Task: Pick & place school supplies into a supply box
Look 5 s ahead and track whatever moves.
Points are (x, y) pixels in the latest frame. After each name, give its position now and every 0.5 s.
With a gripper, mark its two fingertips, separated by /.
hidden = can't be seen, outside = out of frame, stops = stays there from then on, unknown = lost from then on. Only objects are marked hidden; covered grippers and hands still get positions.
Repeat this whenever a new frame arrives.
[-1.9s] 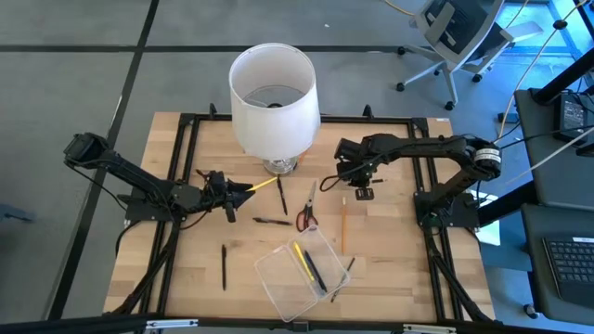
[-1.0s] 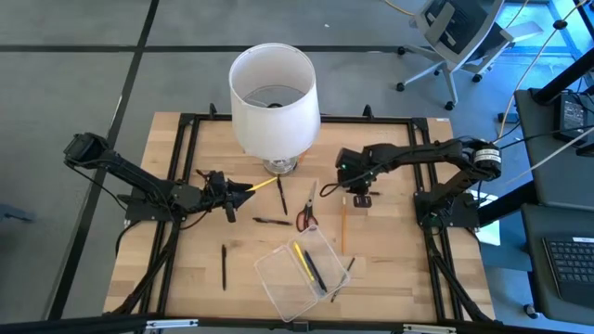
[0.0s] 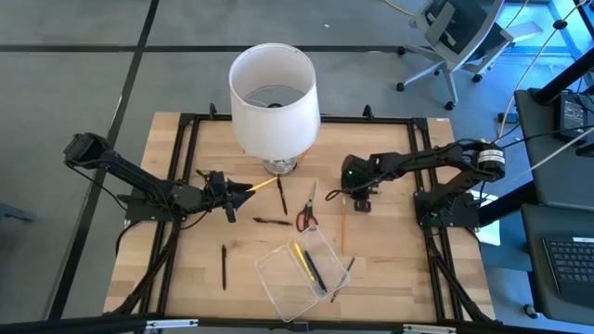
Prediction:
black pen: (363, 192) (363, 192) (363, 192) hidden hidden hidden hidden (353, 198) (338, 217) (322, 243) (321, 257)
robot's right gripper: (354, 198)/(354, 192) (362, 198)/(361, 191) (366, 197)/(366, 191) (367, 194)/(367, 188) (375, 194)/(374, 188) (376, 193)/(376, 190) (368, 195)/(369, 193) (357, 200)/(358, 198) (346, 231)/(347, 228) (319, 253)/(321, 251) (323, 264)/(324, 262)

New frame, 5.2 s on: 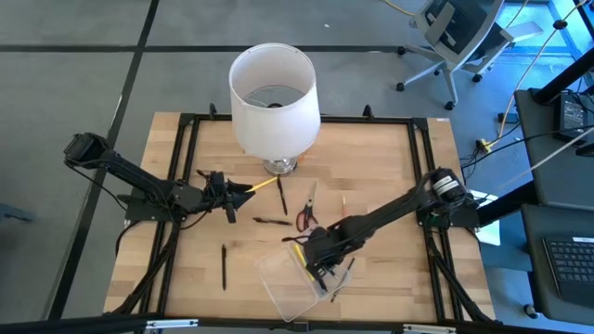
black pen: (322, 260) (322, 260) (318, 264) (316, 265) (316, 265) (313, 266) (308, 266) stops
robot's left gripper: (254, 187)/(256, 193) (254, 188)/(256, 193) (255, 192)/(257, 197) (256, 211)/(256, 216) (252, 218)/(252, 223) (251, 210)/(253, 214) (251, 204)/(253, 209) (251, 205)/(253, 210) (251, 205)/(253, 210) (252, 216)/(253, 222) (232, 234)/(238, 237)
robot's right gripper: (324, 266)/(326, 265) (324, 267)/(327, 264) (322, 267)/(325, 264) (327, 245)/(329, 240) (348, 248)/(347, 243) (354, 278)/(352, 273) (343, 281)/(340, 277) (348, 277)/(345, 273) (353, 270)/(350, 266) (355, 257)/(353, 252) (346, 245)/(346, 240)

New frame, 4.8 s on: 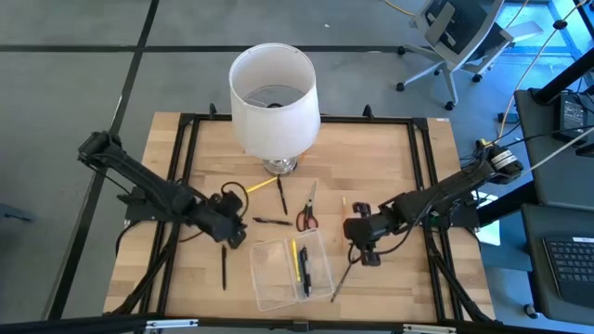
slim black pen: (224, 267) (224, 267) (224, 267) (223, 267) (229, 262) (249, 249) (277, 234) (295, 225) stops
robot's left gripper: (242, 221)/(246, 227) (223, 249)/(230, 250) (221, 252)/(228, 253) (224, 252)/(228, 252) (226, 251)/(228, 251) (256, 230)/(258, 230) (284, 218)/(285, 220) (298, 215)/(298, 217) (299, 212)/(300, 215) stops
robot's right gripper: (350, 245)/(349, 240) (344, 243)/(343, 238) (341, 237)/(340, 232) (341, 237)/(340, 232) (341, 237)/(340, 232) (323, 240)/(322, 235) (310, 240)/(308, 229) (303, 238)/(301, 225) (299, 237)/(296, 224) (296, 239)/(294, 230) (295, 234)/(294, 231)

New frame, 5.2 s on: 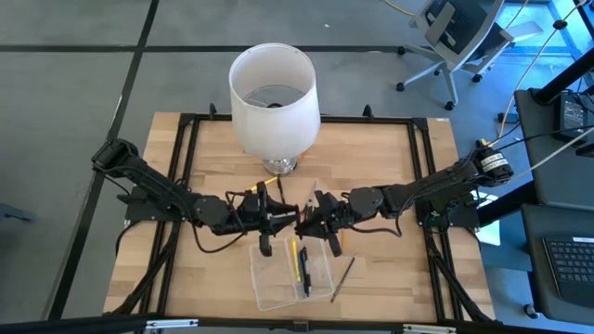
slim black pen: (300, 224) (302, 225) (312, 230) (320, 239) (312, 252) (314, 263) stops
robot's left gripper: (299, 208)/(300, 215) (287, 218)/(288, 227) (271, 227)/(273, 234) (260, 234)/(263, 241) (252, 244)/(254, 251) (250, 245)/(252, 253) (250, 245)/(252, 252) (251, 244)/(252, 251) (251, 244)/(253, 251) (252, 242)/(254, 248) (253, 239)/(256, 245)
robot's right gripper: (295, 234)/(295, 231) (298, 235)/(298, 233) (311, 238)/(312, 236) (321, 252)/(323, 251) (311, 255)/(313, 254) (315, 274)/(318, 272) (315, 274)/(319, 273) (321, 272)/(327, 270) (350, 243)/(355, 240) (354, 221)/(358, 218) (368, 193)/(368, 193)

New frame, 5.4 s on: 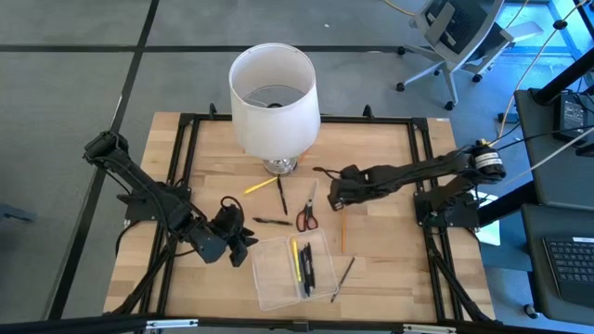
orange pencil: (343, 225) (343, 225) (343, 225) (348, 225) (357, 225) (353, 226) (337, 228) hidden hidden (325, 261) (325, 263)
robot's right gripper: (345, 196)/(349, 194) (338, 206)/(347, 203) (338, 202)/(347, 199) (342, 206)/(349, 203) (346, 206)/(348, 205) (342, 208)/(344, 207) (314, 212)/(316, 211) (305, 217)/(307, 215) (304, 233)/(306, 232) (309, 240)/(312, 239) (310, 242)/(312, 240)

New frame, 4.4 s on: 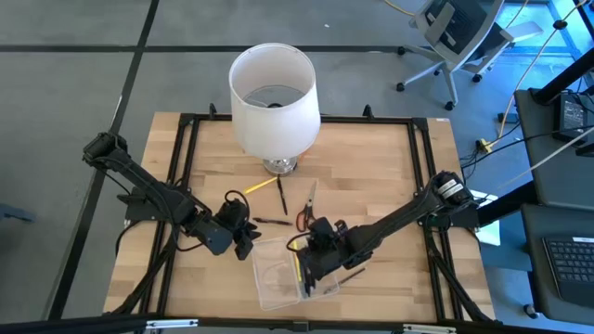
robot's left gripper: (258, 228)/(261, 234) (258, 228)/(261, 233) (258, 227)/(261, 233) (258, 227)/(261, 233) (256, 229)/(259, 235) (247, 212)/(252, 218) (257, 208)/(259, 216) (264, 213)/(264, 220) (263, 217)/(264, 224) (262, 221)/(262, 224) (260, 218)/(260, 219)
robot's right gripper: (308, 240)/(310, 239) (310, 241)/(312, 240) (310, 242)/(312, 241) (310, 244)/(314, 240) (327, 230)/(331, 226) (337, 222)/(339, 219) (348, 208)/(349, 207) (348, 209)/(348, 208) (347, 210)/(347, 209) stops

